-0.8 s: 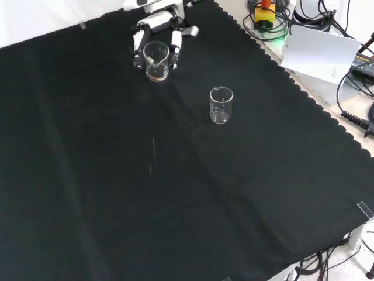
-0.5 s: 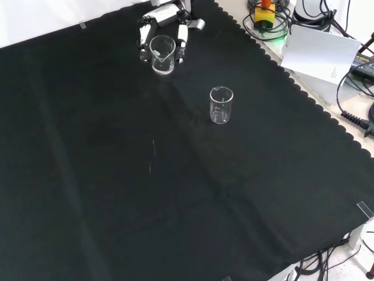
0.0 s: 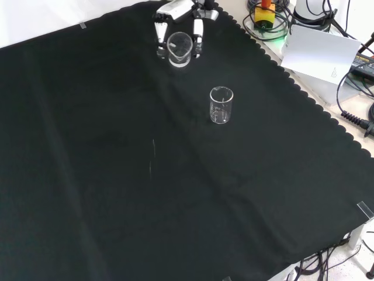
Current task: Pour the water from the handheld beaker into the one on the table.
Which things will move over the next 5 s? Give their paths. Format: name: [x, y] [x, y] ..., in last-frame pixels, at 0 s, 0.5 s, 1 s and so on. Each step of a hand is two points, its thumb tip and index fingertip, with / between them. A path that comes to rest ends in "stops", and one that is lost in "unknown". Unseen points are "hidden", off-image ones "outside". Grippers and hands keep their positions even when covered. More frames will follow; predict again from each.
clear glass beaker: [179, 49] [199, 57] [205, 60] [211, 64] [215, 67] [217, 69] [219, 71] stops
white five-fingered robot hand: [197, 54]/[161, 53] [216, 60]/[181, 62] [222, 63]/[188, 67] [227, 66]/[194, 73] [232, 69]/[200, 77] [234, 70]/[202, 80] [236, 72]/[204, 83] stops

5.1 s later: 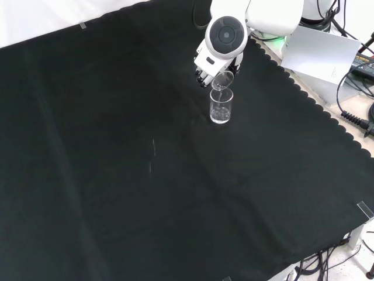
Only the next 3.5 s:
clear glass beaker: [221, 71] [221, 72] [221, 72] [219, 70] [216, 68] [213, 66] [214, 67] [206, 64]
white five-fingered robot hand: [236, 72]/[205, 84] [236, 74]/[205, 85] [237, 75]/[206, 86] [235, 73]/[203, 84] [232, 69]/[200, 80] [230, 67]/[197, 76] [231, 68]/[198, 76] [224, 67]/[189, 71]

